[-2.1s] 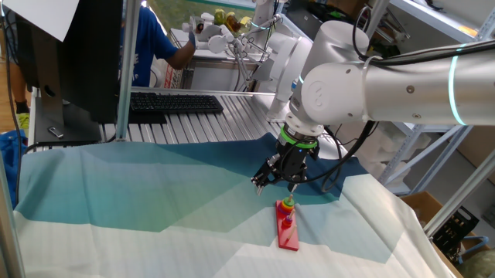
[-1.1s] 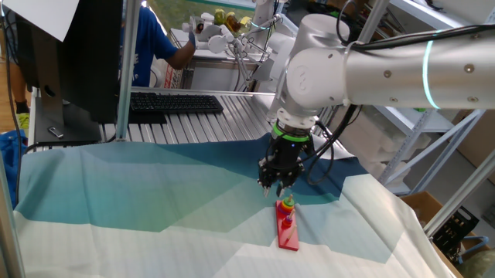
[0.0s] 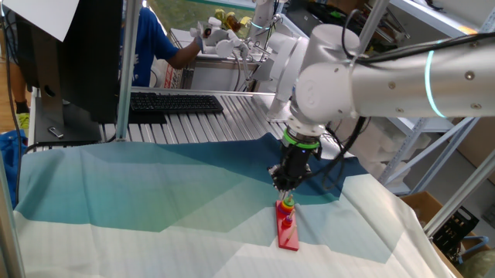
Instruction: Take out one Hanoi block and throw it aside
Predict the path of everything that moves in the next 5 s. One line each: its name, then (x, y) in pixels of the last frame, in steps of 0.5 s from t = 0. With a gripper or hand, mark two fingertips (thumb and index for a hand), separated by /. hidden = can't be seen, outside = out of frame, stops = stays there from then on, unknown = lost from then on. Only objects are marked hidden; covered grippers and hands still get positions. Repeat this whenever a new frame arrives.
robot gripper: (280, 200)/(282, 200) (282, 199)/(285, 199) (286, 198)/(289, 198) (286, 198)/(289, 198) (286, 198)/(289, 198) (285, 197)/(288, 198) (285, 197)/(288, 198) (288, 194)/(291, 195) (291, 190)/(293, 191) (295, 187)/(298, 188) (295, 190)/(299, 191)
gloved human hand: (199, 32)/(207, 32) (200, 32)/(208, 32) (202, 32)/(210, 32) (199, 30)/(208, 30) (195, 27)/(203, 26) (180, 19)/(187, 16) (175, 18)/(182, 14) (177, 16)/(184, 13) (182, 17)/(189, 15) (186, 20)/(195, 19) (187, 22)/(196, 21)

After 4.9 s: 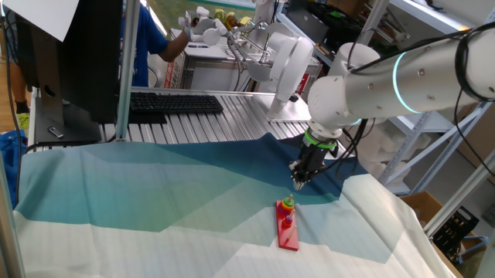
gloved human hand: (187, 22)/(196, 21) (187, 22)/(196, 21) (185, 20)/(194, 20) (186, 21)/(195, 21) (188, 30)/(197, 30) (190, 36)/(200, 36) (191, 38)/(200, 38) (190, 36)/(199, 36) (190, 36)/(199, 36) stops

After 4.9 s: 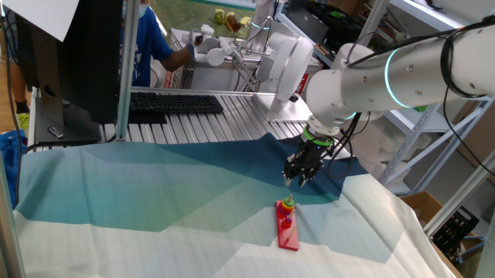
robot gripper: (287, 186)/(300, 187) (287, 190)/(299, 191) (287, 194)/(299, 195) (286, 196)/(298, 197) (286, 198)/(297, 200) (285, 200)/(297, 201) stops
gloved human hand: (190, 39)/(199, 39) (190, 42)/(199, 42) (190, 45)/(199, 45) (190, 46)/(199, 46) (190, 48)/(198, 48) stops

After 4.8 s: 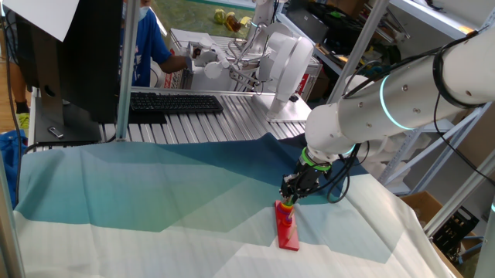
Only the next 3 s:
green Hanoi disk: (288, 202) (289, 198) (289, 194) (290, 191) (281, 204) (273, 217) (269, 222)
robot gripper: (283, 202)/(292, 204) (284, 198)/(293, 200) (284, 194)/(295, 196) (285, 191)/(295, 192) (277, 192)/(292, 195) (270, 194)/(289, 197) (267, 195)/(288, 198)
gloved human hand: (189, 51)/(196, 53) (187, 47)/(195, 47) (184, 42)/(193, 42) (183, 39)/(191, 38) (179, 39)/(187, 38) (175, 40)/(183, 38) (173, 40)/(182, 38)

